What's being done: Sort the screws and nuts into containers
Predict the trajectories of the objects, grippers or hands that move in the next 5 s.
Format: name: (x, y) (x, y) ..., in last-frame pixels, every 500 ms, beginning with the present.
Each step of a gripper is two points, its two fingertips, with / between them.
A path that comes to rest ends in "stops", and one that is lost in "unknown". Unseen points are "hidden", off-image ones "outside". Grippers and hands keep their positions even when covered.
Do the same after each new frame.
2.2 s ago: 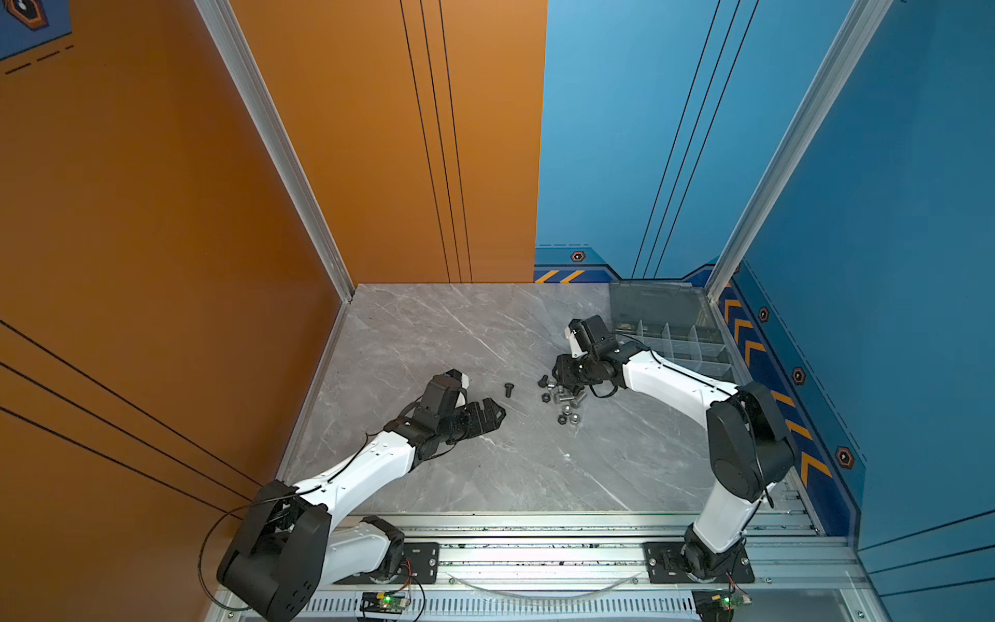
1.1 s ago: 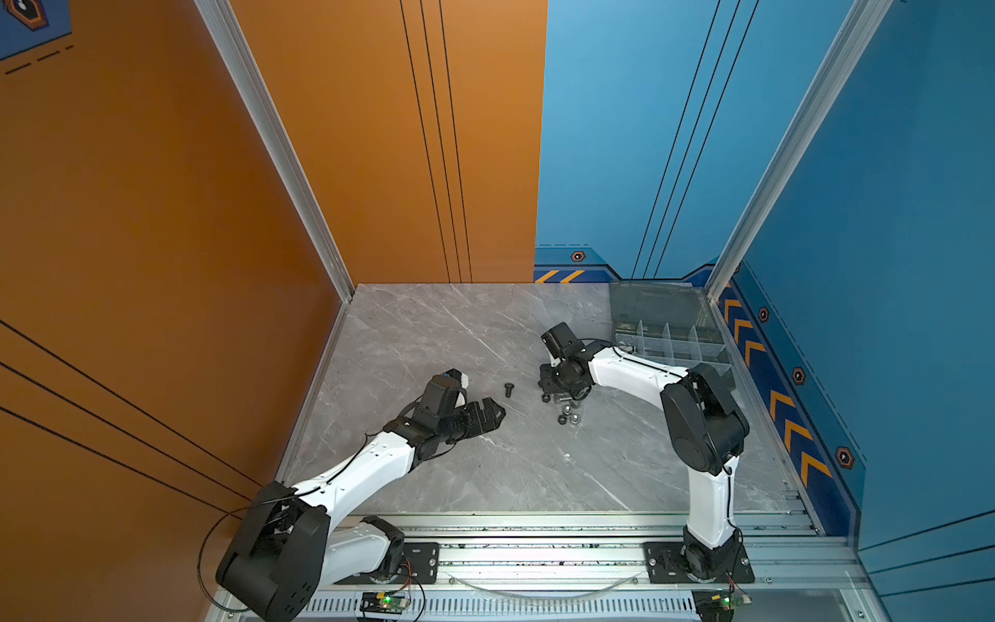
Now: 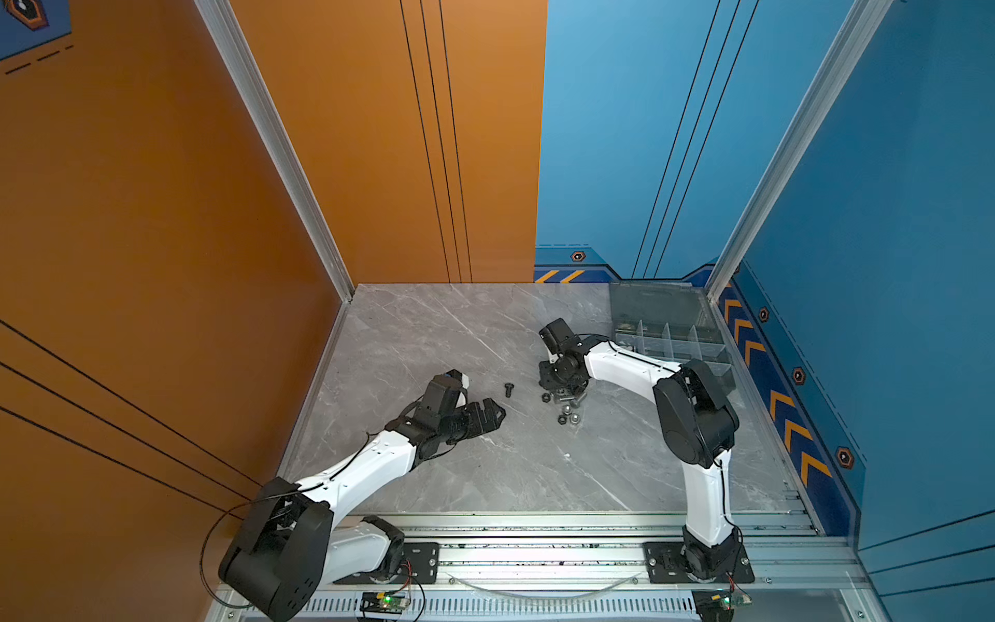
robot's right gripper: (545, 382)/(557, 381) (540, 384)/(552, 382) (538, 389)/(553, 387) (536, 392)/(552, 390) (538, 391)/(553, 389) (543, 390)/(554, 388) (541, 391)/(551, 389) (543, 389)/(549, 388) (550, 389)/(555, 388) (600, 336)/(605, 337) (634, 342)/(639, 343)

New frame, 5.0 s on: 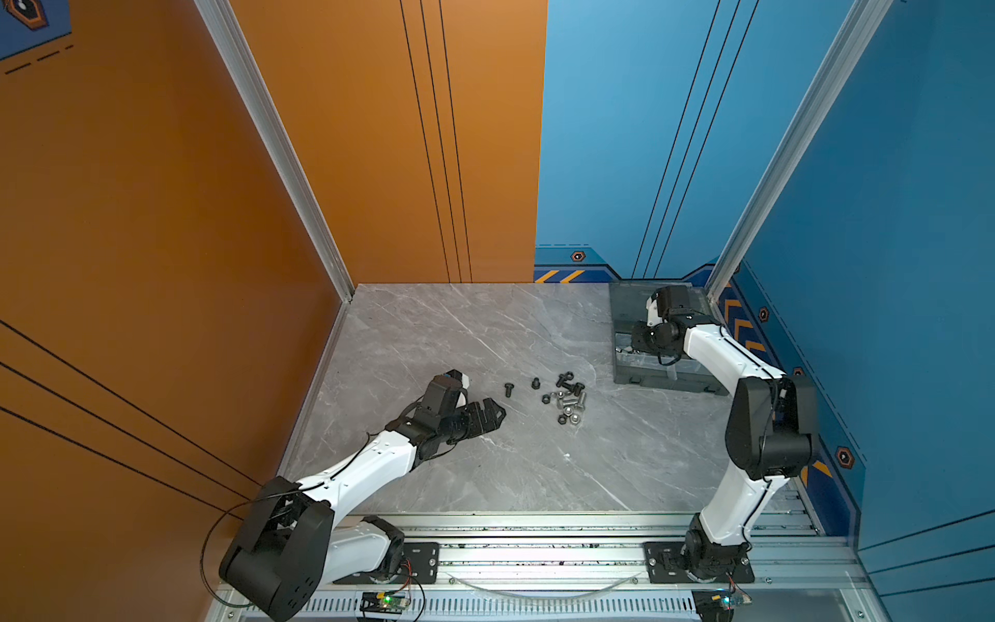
robot's right gripper: (634, 342)/(639, 343) (632, 344)/(637, 345) (624, 345)/(637, 348) (601, 343)/(618, 342) (554, 383)/(566, 373) (552, 394)/(562, 383) (553, 397)/(561, 386) (551, 399)/(558, 390) stops

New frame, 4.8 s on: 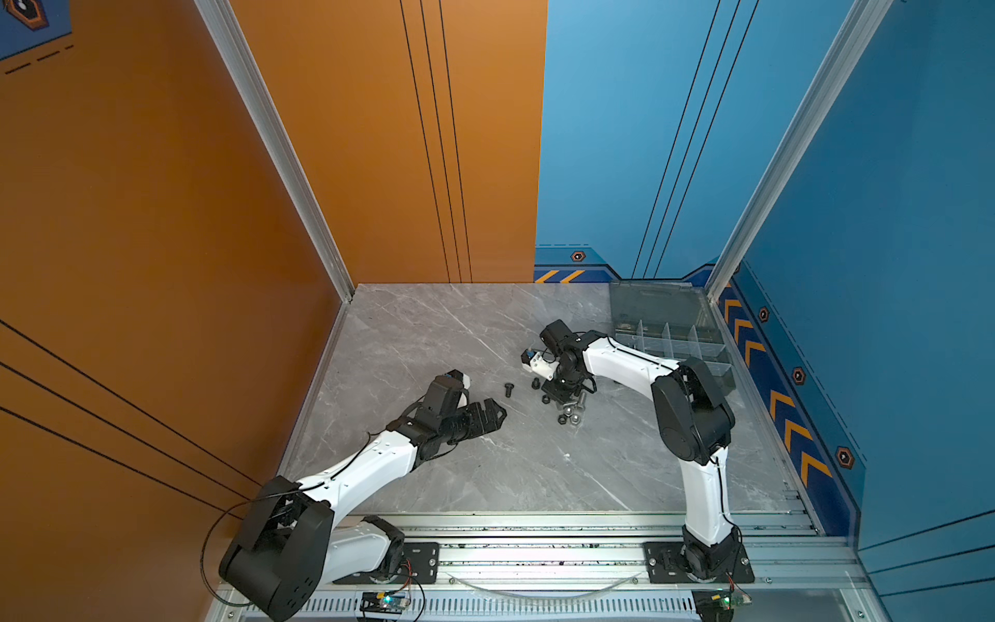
second silver screw: hidden hidden (586, 359) (618, 346) (628, 345) (630, 346) (631, 348) (631, 348) hidden hidden hidden
robot's right gripper: (551, 398)/(553, 395) (552, 396)/(553, 395) (571, 356)/(572, 355) (621, 330)/(622, 330) (628, 330)/(629, 330) (630, 332)/(631, 332) (624, 337)/(636, 336) (623, 328)/(639, 328) (595, 370)/(615, 370) (588, 397)/(609, 401) (576, 398)/(597, 401)

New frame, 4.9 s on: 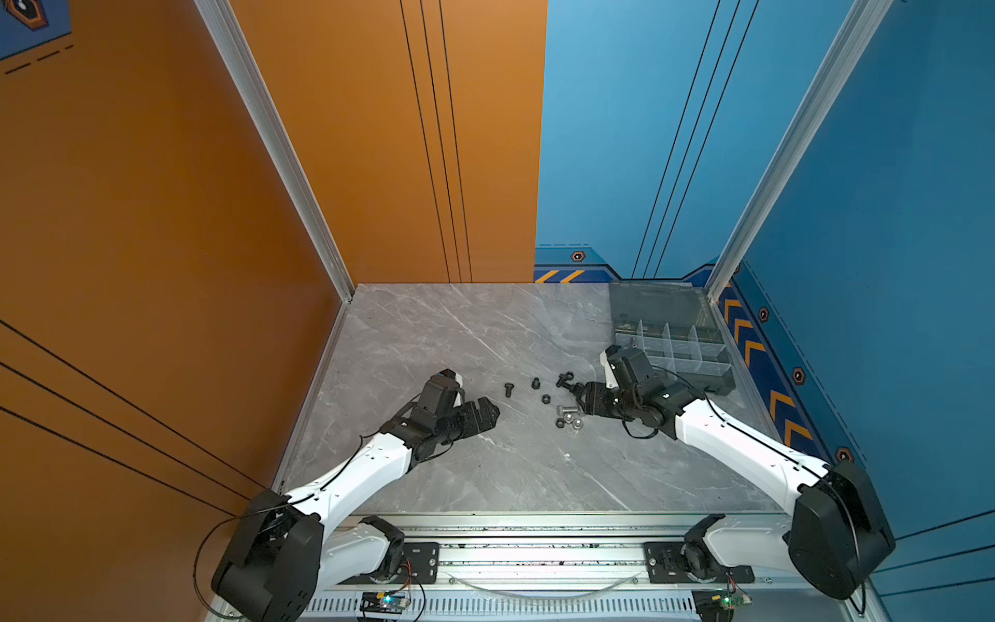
robot's right gripper: (578, 399)/(598, 402) (575, 390)/(596, 393) (578, 391)/(600, 394) (571, 401)/(593, 403) (555, 413)/(574, 412) (536, 387)/(552, 383) (540, 393)/(554, 387) (540, 402)/(552, 395) (542, 403)/(550, 397) (545, 403)/(550, 400) (601, 343)/(607, 343)

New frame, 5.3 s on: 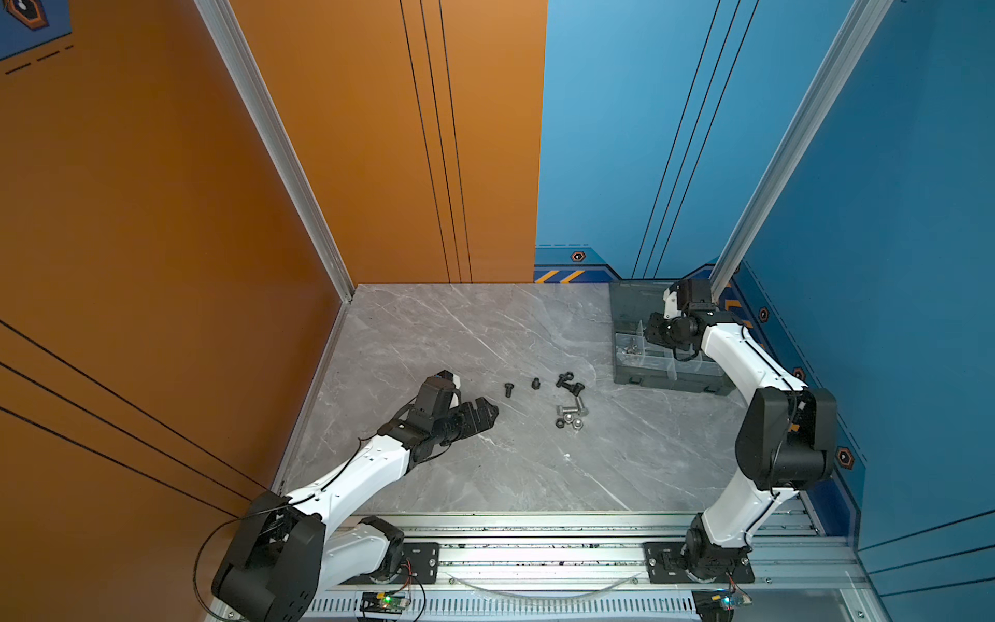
robot's left gripper: (466, 424)/(497, 411) (466, 425)/(497, 413) (466, 426)/(497, 413) (466, 426)/(497, 413) (467, 427)/(497, 414) (463, 427)/(493, 413) (452, 430)/(480, 414) (451, 434)/(479, 417) (448, 432)/(475, 416) stops
robot's right gripper: (646, 333)/(652, 335) (652, 343)/(658, 346) (652, 342)/(663, 345) (635, 334)/(650, 338) (553, 382)/(569, 378) (505, 402)/(522, 398) (495, 401)/(514, 398) (495, 404)/(515, 403) (489, 407)/(508, 406) stops

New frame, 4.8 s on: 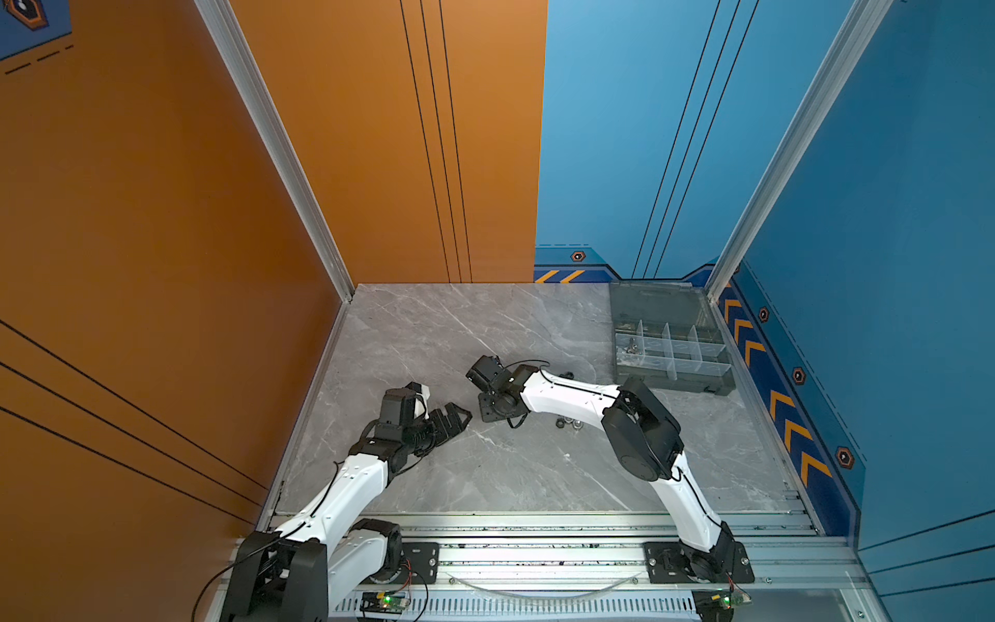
robot's left gripper: (444, 433)/(470, 415) (444, 433)/(470, 415) (444, 434)/(470, 417) (444, 435)/(470, 417) (454, 434)/(480, 417) (462, 429)/(489, 412) stops
robot's right gripper: (488, 412)/(502, 409) (491, 413)/(502, 410) (492, 411)/(498, 409) (505, 414)/(511, 412) (555, 365)/(561, 365) (629, 337)/(635, 339) (653, 344)/(659, 347) (654, 345)/(660, 347) (653, 350)/(659, 352) (652, 345)/(667, 350) (614, 338)/(629, 341)

